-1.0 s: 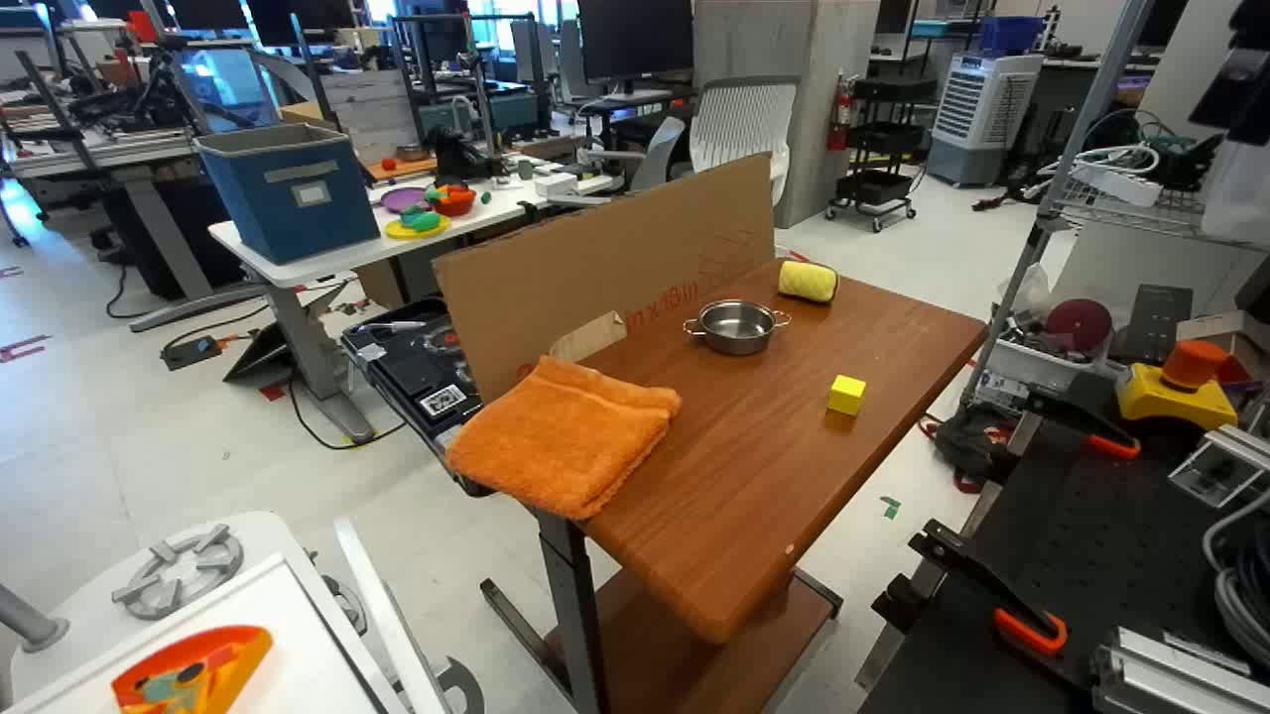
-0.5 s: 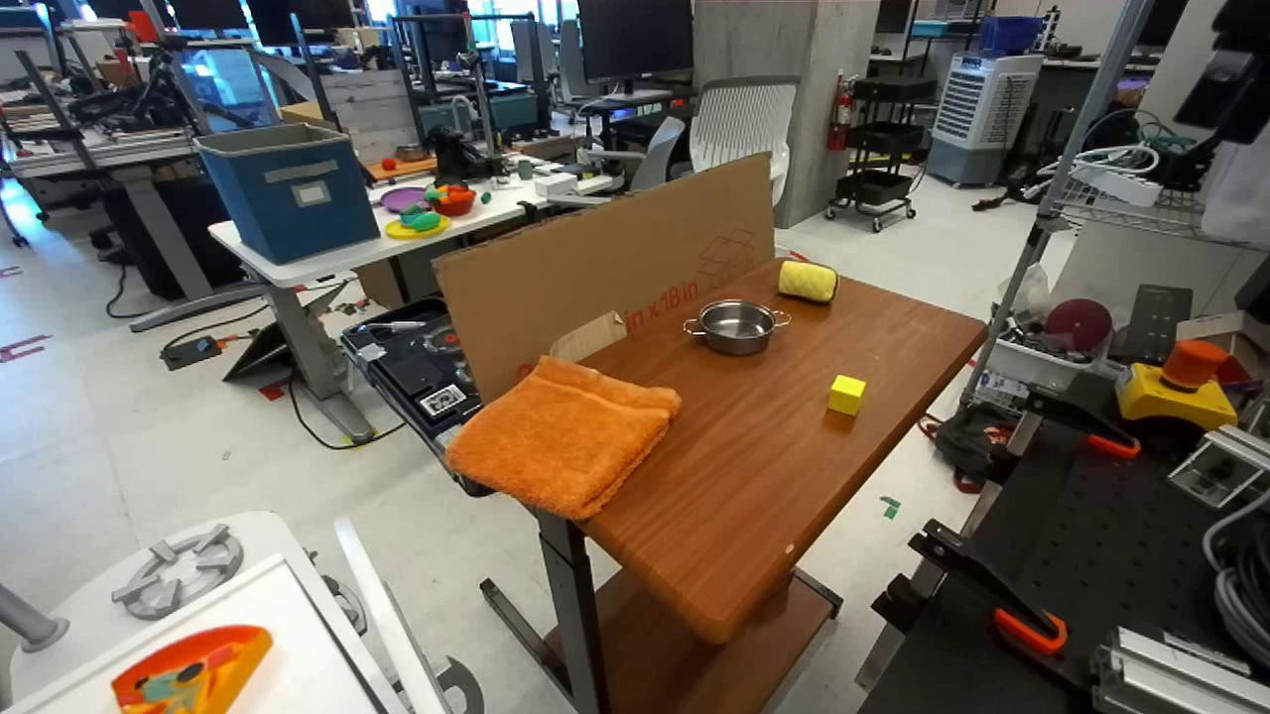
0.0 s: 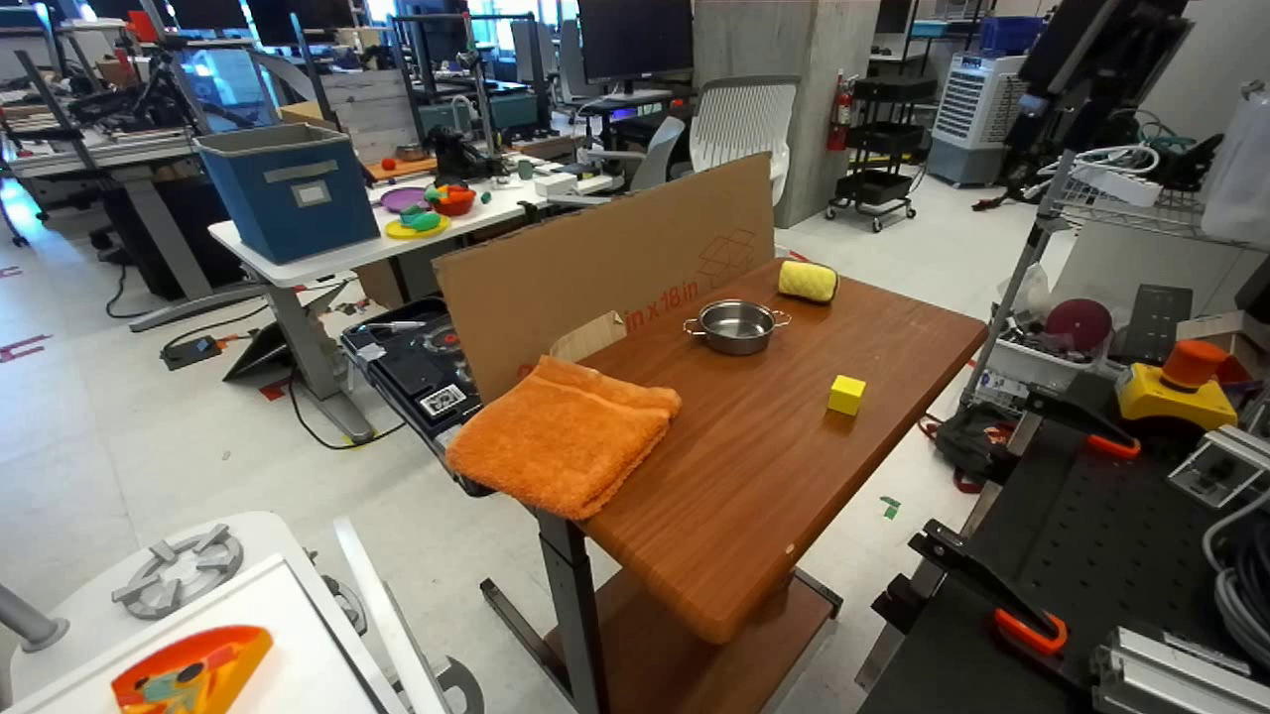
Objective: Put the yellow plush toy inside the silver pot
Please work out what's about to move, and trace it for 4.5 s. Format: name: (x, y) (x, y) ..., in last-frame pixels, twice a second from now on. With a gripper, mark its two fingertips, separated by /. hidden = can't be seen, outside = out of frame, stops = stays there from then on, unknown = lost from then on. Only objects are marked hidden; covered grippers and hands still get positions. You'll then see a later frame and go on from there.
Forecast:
yellow plush toy: (808, 282) (808, 282) (808, 282) (808, 282) (799, 279) (754, 271) (704, 271) (718, 296) (733, 305) (738, 317)
gripper: (1068, 150)/(1016, 150) (932, 163)/(880, 171) (872, 199)/(824, 209) (850, 255)/(806, 268) (827, 290)/(798, 303) (759, 272)/(749, 277) (710, 285)/(702, 290) (726, 308)/(719, 313) (755, 299)/(730, 318) (796, 266)/(753, 295)

